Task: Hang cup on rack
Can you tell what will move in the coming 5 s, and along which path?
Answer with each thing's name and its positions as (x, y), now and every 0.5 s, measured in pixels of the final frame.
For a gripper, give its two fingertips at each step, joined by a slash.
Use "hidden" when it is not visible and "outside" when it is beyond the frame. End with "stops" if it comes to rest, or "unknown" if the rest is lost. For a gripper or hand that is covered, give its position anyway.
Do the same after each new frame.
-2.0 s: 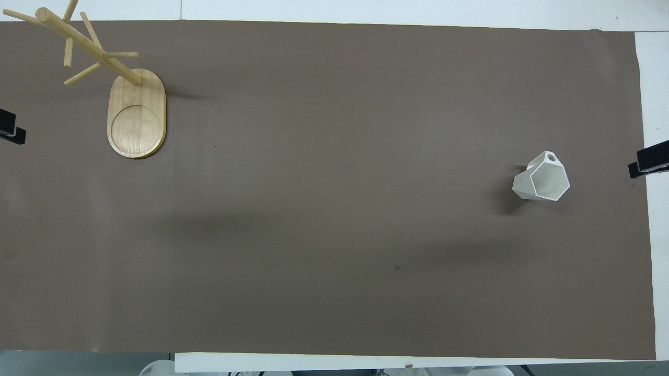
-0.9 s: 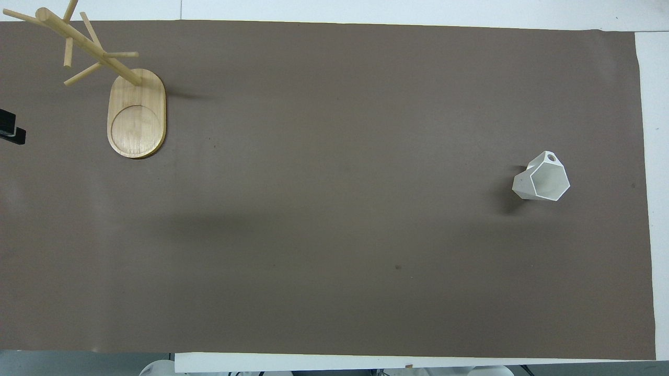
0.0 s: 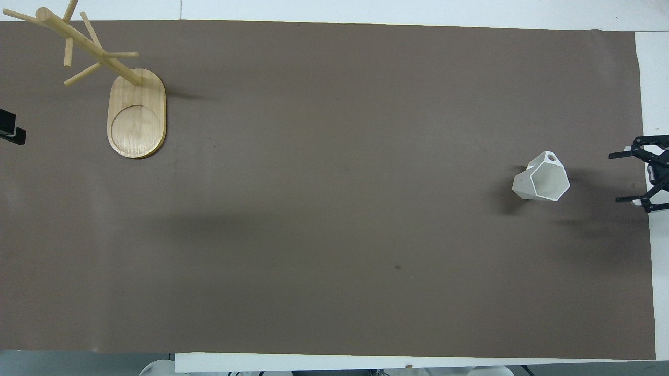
white faceted cup: (541, 178) (541, 178) (541, 178) (541, 178) (539, 180) (537, 182) (525, 179) (487, 155) (406, 132) (352, 119) (332, 114)
robot's left gripper: (16, 137)/outside (16, 137)/outside (15, 137)/outside (15, 137)/outside (15, 137)/outside (15, 137)/outside (16, 138)/outside (16, 138)/outside (120, 128)/(60, 135) (249, 149)/(192, 156) (307, 144)/(256, 151)
robot's right gripper: (611, 157)/(618, 197) (557, 162)/(563, 199) (546, 165)/(552, 202) (541, 168)/(546, 205) (531, 170)/(536, 206) (526, 171)/(531, 206) (511, 170)/(516, 199) (476, 144)/(480, 176) (393, 122)/(394, 154) (347, 114)/(344, 147) (330, 109)/(324, 144)

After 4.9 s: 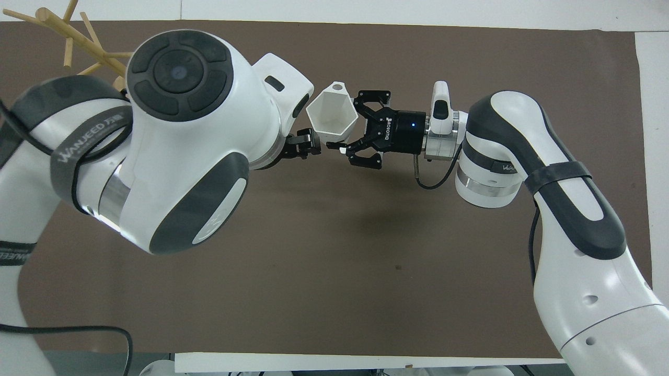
white faceted cup: (332, 113) (331, 117) (332, 118) (334, 117) (336, 116) (336, 116) (304, 103) (263, 95) (240, 100) (210, 99) (184, 89)
robot's left gripper: (300, 150)/(248, 156) (313, 127)/(262, 136) (317, 117)/(269, 125) (323, 123)/(299, 128) (313, 123)/(310, 124) (315, 121)/(313, 121) (296, 114)/(294, 115) (232, 102)/(230, 103) (223, 115)/(222, 116) (193, 113)/(192, 114) (168, 103)/(167, 104)
robot's right gripper: (332, 108)/(327, 142) (331, 110)/(325, 144) (331, 111)/(325, 145) (332, 111)/(326, 145) (335, 108)/(328, 142) (343, 106)/(335, 147) (394, 111)/(391, 153) (502, 139)/(506, 181) (609, 161)/(616, 205) outside/(667, 218) outside/(635, 200)

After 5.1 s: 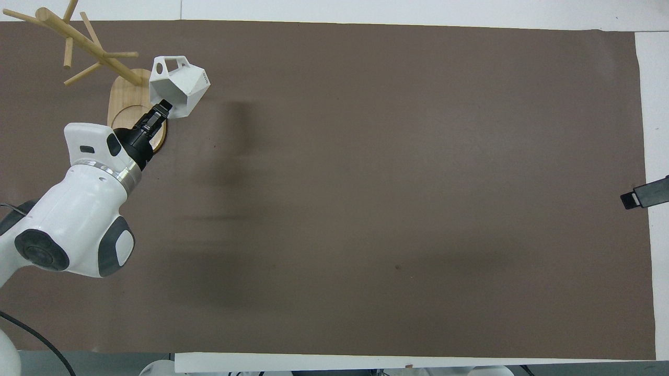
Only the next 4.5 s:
white faceted cup: (179, 87) (160, 71) (153, 70) (140, 71) (130, 71) stops
robot's left gripper: (164, 102)/(163, 103) (146, 88)/(145, 89) (140, 87)/(140, 88) (130, 88)/(129, 89) (118, 87)/(115, 94) (118, 81)/(114, 94) (109, 81)/(102, 100) (101, 104)/(86, 135) (97, 126)/(60, 156) (69, 133)/(11, 145)
robot's right gripper: outside/(627, 201) outside/(640, 200) outside/(617, 194) (663, 185)/(604, 188) (668, 184)/(608, 187) outside/(614, 186) outside/(637, 186) stops

